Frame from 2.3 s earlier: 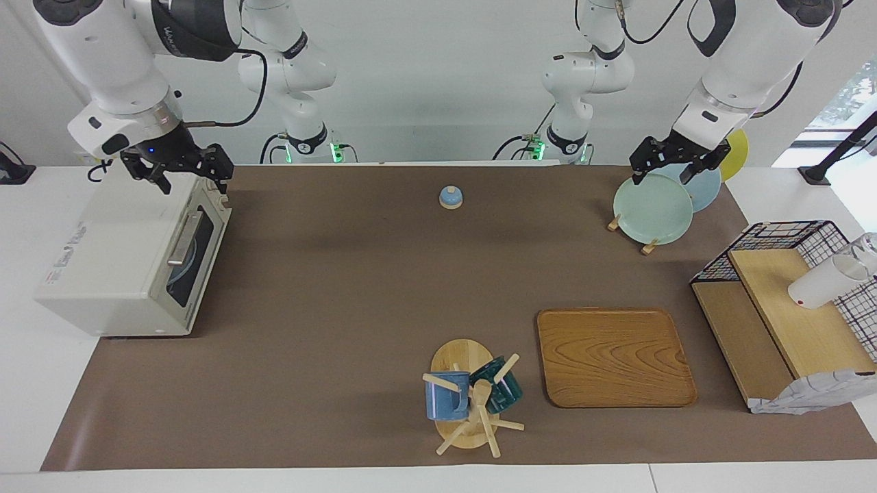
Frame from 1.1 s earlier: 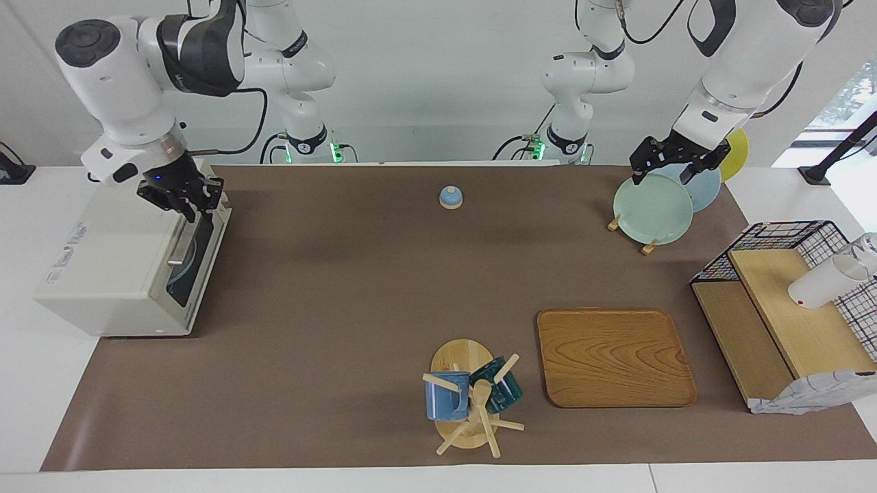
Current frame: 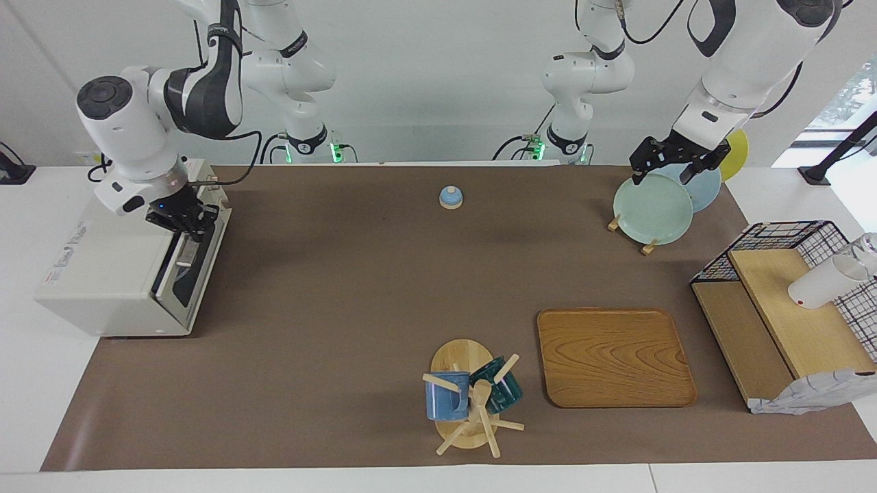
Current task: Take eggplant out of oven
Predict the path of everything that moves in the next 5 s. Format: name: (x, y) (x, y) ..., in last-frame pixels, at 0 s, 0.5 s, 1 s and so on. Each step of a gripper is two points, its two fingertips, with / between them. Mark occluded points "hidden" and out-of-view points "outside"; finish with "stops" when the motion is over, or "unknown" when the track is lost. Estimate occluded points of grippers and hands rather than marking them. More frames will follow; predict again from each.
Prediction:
toaster oven door: (195, 256) (222, 264) (236, 272) stops
light blue plate: (196, 260) (196, 260) (196, 260) (196, 260) (196, 260) (196, 260) (197, 262) (217, 265) (301, 246) (387, 237) (447, 248)
dark purple eggplant: hidden (186, 262) (188, 263) (197, 264) (200, 264) (200, 264) (202, 265) (220, 266) (294, 247) (375, 238) (434, 249)
robot's right gripper: (200, 239)/(200, 239) (251, 262)/(251, 262) (273, 282)/(273, 282) (289, 283)/(290, 283) (255, 265)/(267, 265) (232, 260)/(257, 258) (228, 267)/(246, 265) (246, 257)/(249, 256) (347, 232)/(347, 232) (424, 219)/(425, 219) (487, 247)/(488, 247)

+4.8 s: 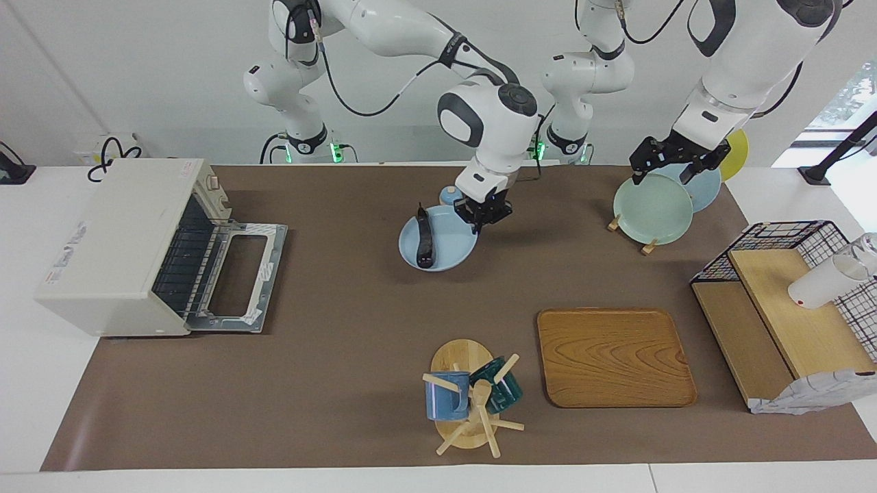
toaster oven door: (240, 277) (240, 277) (240, 277) (240, 277) (240, 277) (240, 277) (240, 277) (233, 270) (215, 261) (204, 257) (204, 257)
light blue plate: (438, 238) (458, 262) (462, 268) stops
dark purple eggplant: (425, 240) (450, 263) (462, 268) (465, 268) (465, 268) (465, 268) (465, 268) (465, 268) (464, 268) (477, 272) (530, 287)
robot's left gripper: (639, 181)/(683, 180) (639, 181)/(683, 180) (639, 181)/(683, 180) (639, 181)/(683, 180) (628, 181)/(673, 181) (546, 205)/(588, 209) (469, 232)/(506, 239) (441, 255)/(475, 261) (441, 258)/(472, 264) (460, 266)/(470, 268) (523, 278)/(534, 278)
robot's right gripper: (476, 235)/(477, 235) (495, 257)/(496, 257) (480, 256)/(504, 254) (368, 256)/(371, 256) (297, 278)/(297, 278) (287, 281)/(287, 281) (279, 282)/(279, 282) (270, 274)/(270, 274) (235, 258)/(236, 258) (203, 230)/(204, 230) (214, 235)/(218, 235)

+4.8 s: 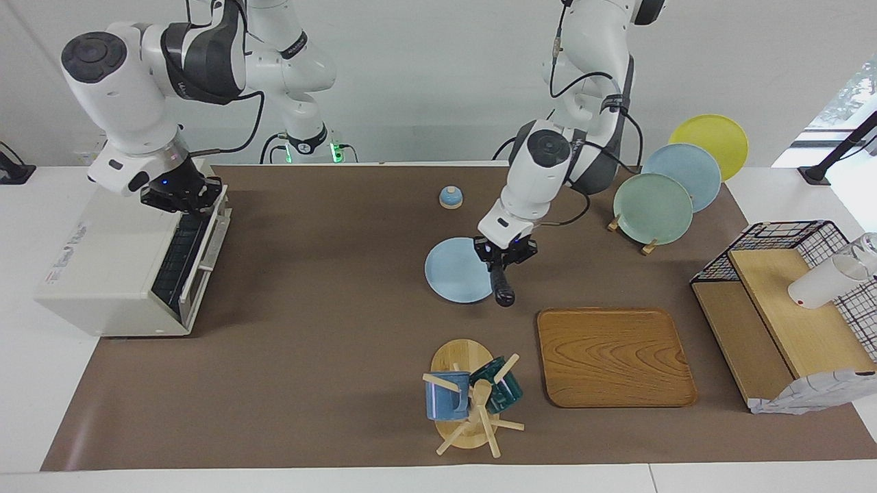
dark purple eggplant: (499, 278) (571, 298) (612, 329) (618, 343) stops
robot's left gripper: (491, 270)/(501, 270) (566, 289)/(576, 289) (600, 319)/(609, 319) (605, 334)/(614, 334) (597, 333)/(625, 332) (621, 294)/(658, 293) (648, 222)/(690, 220) (641, 195)/(683, 193) (646, 182)/(691, 179) (646, 189)/(690, 186) (646, 189)/(690, 186)
robot's right gripper: (197, 218)/(201, 218) (257, 249)/(261, 248) (226, 249)/(229, 249) (204, 236)/(209, 235) (203, 222)/(211, 220) (215, 234)/(216, 234) (197, 227)/(197, 227) (192, 216)/(195, 216) (182, 202)/(212, 198) (174, 196)/(224, 193) (172, 200)/(222, 198)

